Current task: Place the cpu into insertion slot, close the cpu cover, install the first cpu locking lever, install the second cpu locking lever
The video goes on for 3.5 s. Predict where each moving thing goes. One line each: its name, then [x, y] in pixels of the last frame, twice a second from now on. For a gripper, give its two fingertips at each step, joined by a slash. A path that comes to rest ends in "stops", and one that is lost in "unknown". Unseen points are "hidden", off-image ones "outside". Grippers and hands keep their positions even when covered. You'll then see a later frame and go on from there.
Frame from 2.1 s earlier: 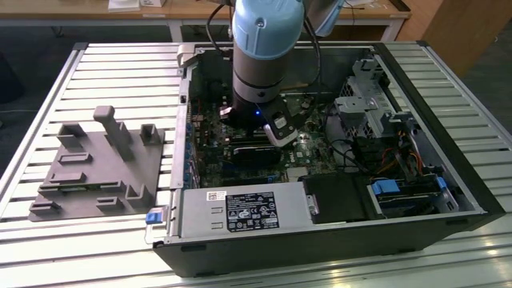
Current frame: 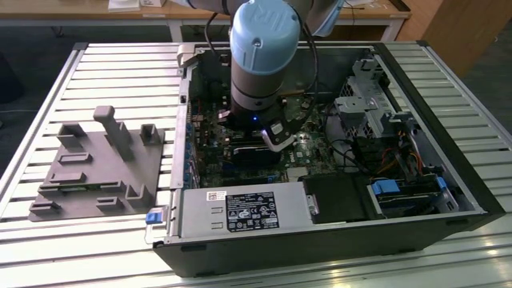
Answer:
gripper: [248, 137]/[248, 137] [247, 137]/[247, 137] [246, 137]/[246, 137] [246, 136]/[245, 136] [245, 135]/[245, 135] [246, 132]/[245, 132] [246, 129]/[245, 129] [246, 127]/[245, 127]

